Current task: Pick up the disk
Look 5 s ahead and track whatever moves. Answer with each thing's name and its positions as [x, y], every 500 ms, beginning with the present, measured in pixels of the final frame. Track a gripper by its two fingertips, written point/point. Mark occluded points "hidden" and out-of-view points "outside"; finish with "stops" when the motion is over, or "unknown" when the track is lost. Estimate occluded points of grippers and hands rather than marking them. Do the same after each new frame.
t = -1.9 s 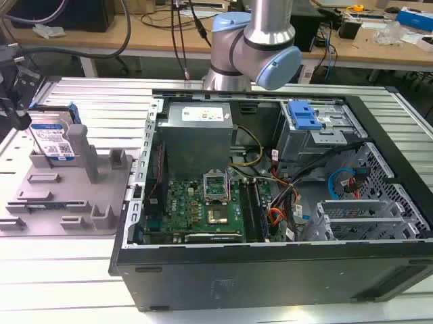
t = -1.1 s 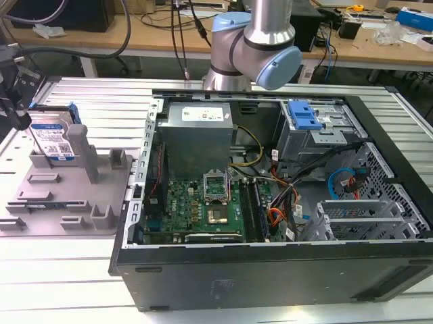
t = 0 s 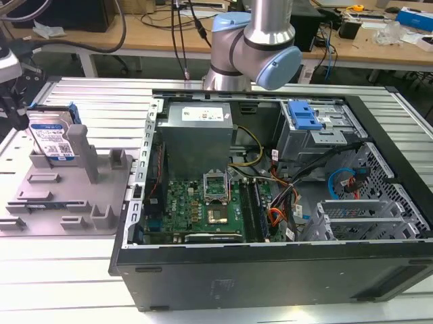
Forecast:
gripper: [26, 126]/[20, 129] [25, 127]/[19, 129] [27, 127]/[16, 130] [31, 126]/[13, 132] [33, 123]/[10, 133] [36, 121]/[7, 135] [36, 119]/[6, 136] [35, 119]/[8, 137] [35, 118]/[11, 138] [35, 118]/[14, 138] [34, 118]/[16, 138]

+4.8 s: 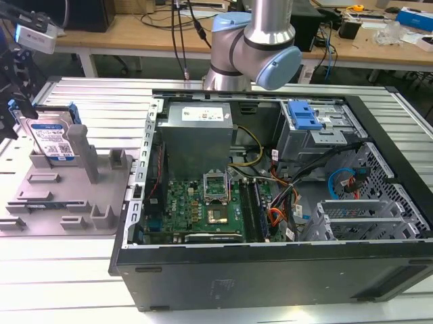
gripper: [35, 118]/[15, 138] [34, 118]/[17, 138] [33, 118]/[18, 138] [34, 116]/[18, 136] [37, 107]/[22, 126] [37, 99]/[22, 117] [37, 93]/[21, 110] [33, 93]/[18, 109] stops

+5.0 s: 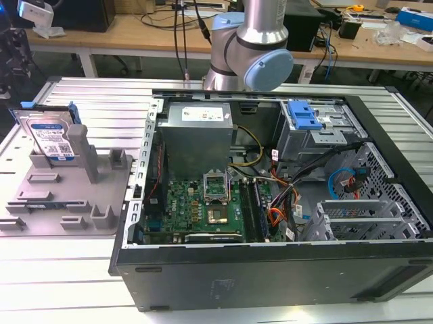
gripper: [31, 93]/[15, 109] [33, 95]/[17, 111] [34, 97]/[20, 113] [36, 99]/[22, 115] [37, 101]/[23, 117] [38, 103]/[24, 119] [39, 105]/[26, 122] [40, 107]/[27, 123] stops

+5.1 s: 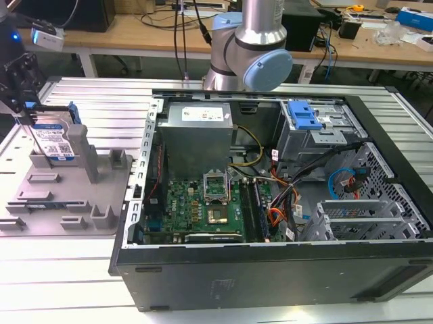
hard disk in blue caddy: [52, 135] [52, 135] [52, 135] [52, 135] [52, 135] [52, 135] [52, 135] [52, 134] [52, 134] [50, 130] [49, 126]
gripper: [41, 109]/[29, 125] [41, 109]/[30, 126] [42, 110]/[30, 127] [42, 111]/[31, 127] [42, 111]/[31, 128] [41, 113]/[32, 127] [39, 115]/[32, 127] [38, 117]/[33, 127] [37, 117]/[33, 125] [35, 113]/[31, 121] [33, 109]/[29, 117]

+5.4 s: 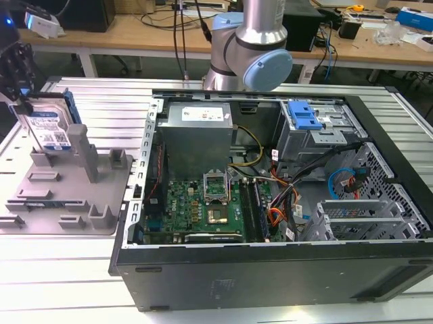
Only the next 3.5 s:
hard disk in blue caddy: [47, 123] [45, 115] [40, 104] [35, 90] [30, 78] [25, 66] [21, 54] [16, 43]
gripper: [31, 105]/[27, 113] [27, 97]/[23, 105] [21, 84]/[16, 92] [12, 67]/[7, 76] outside outside outside outside

